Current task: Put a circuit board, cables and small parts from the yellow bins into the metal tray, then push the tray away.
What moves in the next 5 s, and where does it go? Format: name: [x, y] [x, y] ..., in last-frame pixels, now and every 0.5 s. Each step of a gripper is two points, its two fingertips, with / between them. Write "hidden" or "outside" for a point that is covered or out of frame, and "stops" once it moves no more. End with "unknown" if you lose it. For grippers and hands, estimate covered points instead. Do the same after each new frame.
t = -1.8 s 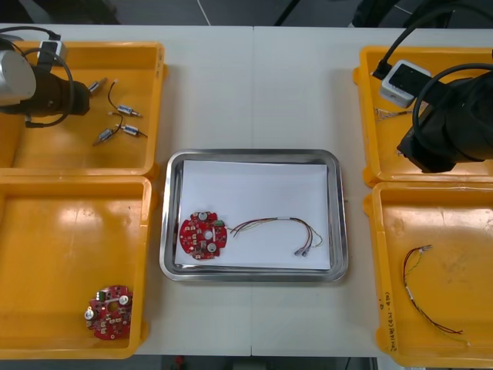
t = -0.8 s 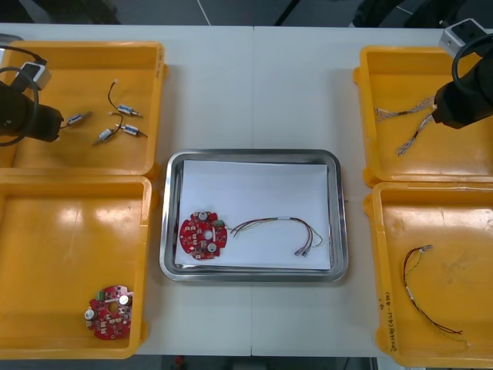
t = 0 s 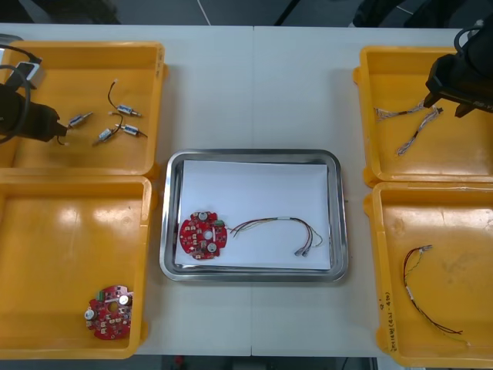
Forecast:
small silver motor with black lead: [75, 122] [75, 122] [75, 122] [75, 122] [75, 122] [75, 122] [75, 122] [76, 122] [76, 123] [62, 121] [45, 114]
thin twisted multicolour wire bundle: [419, 130] [419, 130] [419, 130] [419, 130] [419, 130] [419, 130] [421, 128] [428, 115] [436, 94] [449, 93] [461, 86]
left gripper: [59, 119]/[65, 133] [42, 108]/[52, 126] [32, 116]/[41, 133] [32, 114]/[41, 132] [46, 113]/[55, 128] [60, 112]/[70, 126] [74, 115]/[85, 130] [77, 118]/[88, 130] [76, 119]/[81, 125] [62, 116]/[67, 122] [46, 109]/[51, 116]
right gripper: [426, 106]/[458, 116] [422, 102]/[450, 118] [419, 109]/[444, 126] [403, 118]/[425, 136] [401, 127]/[423, 144] [401, 135]/[420, 149] [409, 138]/[415, 142] [418, 124]/[424, 129] [428, 104]/[434, 108] [444, 104]/[450, 106] [458, 96]/[465, 97]

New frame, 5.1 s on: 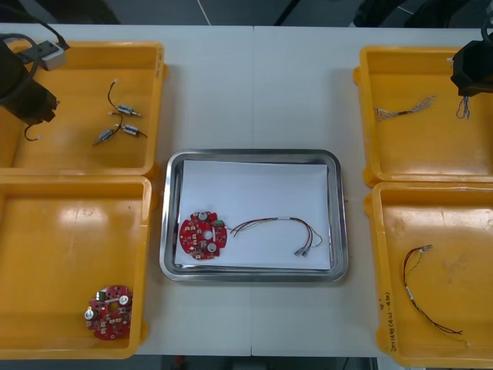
small silver motor with black lead: [42, 113] [49, 104] [95, 126] [141, 147] [181, 167] [195, 179] [203, 188] [202, 190] stops
thin twisted multicolour wire bundle: [463, 85] [464, 76] [463, 76] [463, 76] [463, 76] [462, 77] [462, 78] [462, 78] [449, 75] [407, 82] [345, 109]
left gripper: [42, 108]/[48, 114] [50, 99]/[55, 106] [96, 120]/[101, 127] [142, 142]/[147, 148] [181, 161]/[187, 168] [195, 174]/[201, 180] [202, 183]/[208, 190] [199, 179]/[211, 190] [184, 154]/[200, 169] [144, 122]/[159, 138] [96, 106]/[110, 122]
right gripper: [461, 94]/[468, 95] [462, 85]/[468, 86] [462, 85]/[468, 86] [461, 85]/[467, 86] [461, 85]/[467, 86] [460, 86]/[466, 87] [460, 87]/[466, 87] [460, 87]/[466, 88] [448, 83]/[454, 84] [410, 90]/[415, 92] [353, 118]/[357, 122]

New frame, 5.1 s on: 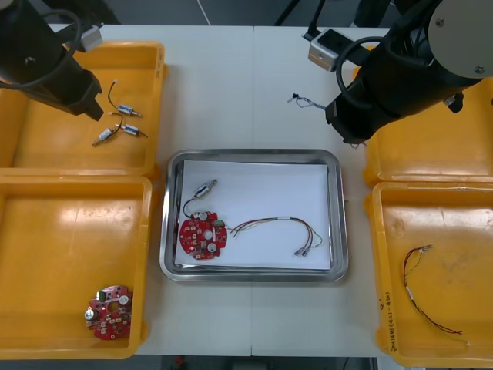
small silver motor with black lead: [108, 133] [108, 133] [108, 133] [108, 133] [108, 133] [108, 133] [108, 133] [108, 133] [103, 132] [93, 123] [104, 109]
thin twisted multicolour wire bundle: [333, 114] [313, 160] [294, 174] [283, 182] [284, 180] stops
left gripper: [86, 103]/[100, 119] [82, 102]/[95, 117] [91, 113]/[104, 127] [98, 121]/[112, 135] [102, 124]/[115, 137] [105, 126]/[119, 140] [103, 130]/[115, 143] [102, 132]/[112, 142] [99, 132]/[105, 137] [88, 124]/[94, 129] [100, 109]/[106, 115]
right gripper: [342, 123]/[346, 128] [324, 163]/[326, 170] [306, 175]/[306, 180] [294, 180]/[294, 186] [295, 178]/[295, 183] [295, 176]/[295, 181] [297, 171]/[296, 189] [322, 164]/[320, 188] [368, 156]/[361, 179] [430, 154]/[418, 171] [478, 163]/[467, 180]

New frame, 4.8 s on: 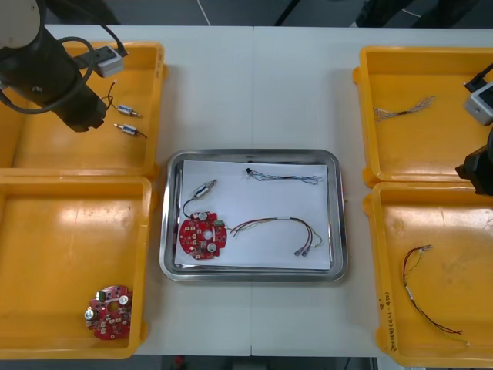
small silver motor with black lead: [95, 114] [119, 100] [187, 110] [216, 158] [222, 168] [228, 178] [229, 185] stops
left gripper: [90, 115]/[96, 120] [114, 101]/[121, 106] [183, 111]/[190, 116] [211, 159]/[218, 163] [217, 169]/[224, 173] [224, 179]/[231, 183] [223, 184]/[234, 190] [220, 182]/[239, 193] [204, 172]/[224, 185] [162, 147]/[180, 162] [120, 123]/[137, 140]
right gripper: [468, 154]/[458, 172] [491, 176]/[481, 192] [491, 196]/[486, 214] [491, 214]/[490, 233] [491, 215]/[486, 233] [491, 215]/[483, 233] [489, 215]/[480, 234] [486, 215]/[477, 234] [469, 212]/[459, 231] [433, 203]/[423, 222] [397, 194]/[386, 213]

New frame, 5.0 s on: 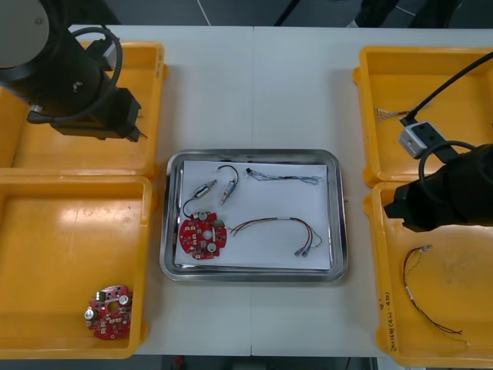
small silver motor with black lead: [201, 191] [201, 191] [201, 191] [201, 191] [201, 191] [201, 191] [203, 190] [206, 186] [206, 174] [210, 157] [210, 140]
small silver motor with black lead: [230, 186] [230, 186] [230, 186] [230, 186] [230, 186] [230, 186] [233, 185] [238, 182] [236, 170] [239, 152] [238, 134]
thin twisted multicolour wire bundle: [283, 177] [283, 177] [283, 177] [283, 177] [283, 177] [283, 177] [285, 177] [290, 177] [288, 163] [290, 143] [288, 125]
metal tray lined with white paper: [253, 215] [253, 215] [253, 215] [253, 215] [253, 215] [253, 215] [255, 214] [258, 212] [257, 197] [260, 176] [260, 156]
round red circuit board: [203, 235] [203, 235] [203, 235] [203, 235] [203, 235] [203, 235] [204, 233] [206, 228] [206, 216] [213, 197] [213, 178]
red, black and yellow cable: [279, 229] hidden hidden hidden [279, 229] [279, 229] [280, 229] [281, 228] [281, 214] [287, 191] [285, 172]
left gripper: [120, 123]/[137, 140] [92, 133]/[107, 152] [63, 144]/[76, 163] [37, 153]/[49, 172] [24, 157]/[35, 175] [17, 163]/[28, 182] [15, 166]/[27, 186] stops
right gripper: [397, 194]/[386, 213] [353, 213]/[344, 233] [309, 232]/[302, 254] [272, 249]/[267, 272] [263, 259]/[259, 284] [252, 264]/[250, 287] [247, 266]/[245, 283] [246, 269]/[245, 276] [251, 254]/[250, 261] [254, 230]/[254, 237] [250, 210]/[250, 216]

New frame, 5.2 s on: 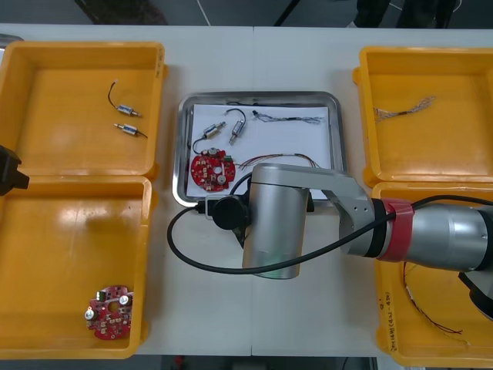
small silver motor with black lead: [210, 133] [205, 116] [206, 100] [209, 87] [213, 75] [216, 63] stops
small silver motor with black lead: [238, 126] [233, 110] [234, 93] [237, 81] [240, 70] [244, 58] stops
thin twisted multicolour wire bundle: [287, 118] [282, 101] [282, 86] [284, 75] [287, 65] [290, 55] [290, 53] [292, 57] stops
metal tray lined with white paper: [260, 149] [255, 129] [256, 110] [258, 98] [260, 88] [262, 78] [263, 76] [263, 79] stops
round red circuit board: [213, 170] [209, 151] [209, 132] [212, 118] [215, 106] [218, 94] stops
red, black and yellow cable: [285, 164] [280, 145] [280, 127] [281, 115] [282, 105] [284, 95] stops
right gripper: [249, 201]/[249, 208] [245, 179]/[245, 186] [245, 157]/[245, 164] [247, 144]/[247, 151] [249, 133]/[249, 140] [251, 122]/[251, 129] [252, 117]/[251, 133] [256, 122]/[251, 145] [279, 129]/[270, 150] [325, 135]/[313, 153] [367, 137]/[356, 155]

